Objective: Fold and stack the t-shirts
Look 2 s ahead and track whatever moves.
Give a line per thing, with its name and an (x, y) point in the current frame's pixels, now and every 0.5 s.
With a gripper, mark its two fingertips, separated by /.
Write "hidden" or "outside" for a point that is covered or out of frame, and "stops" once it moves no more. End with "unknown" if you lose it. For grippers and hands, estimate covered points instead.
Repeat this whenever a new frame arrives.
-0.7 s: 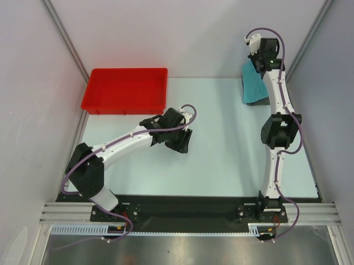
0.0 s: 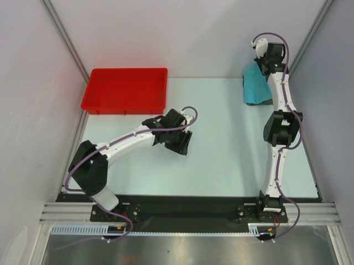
robot's left gripper: (179, 150)/(186, 153) (178, 150)/(186, 153) (178, 150)/(185, 153) (177, 146)/(184, 149) (168, 152)/(178, 154)
robot's right gripper: (266, 68)/(266, 68) (267, 70)/(267, 70) (267, 72)/(283, 64) (248, 66)/(265, 61) (204, 114)/(221, 114)

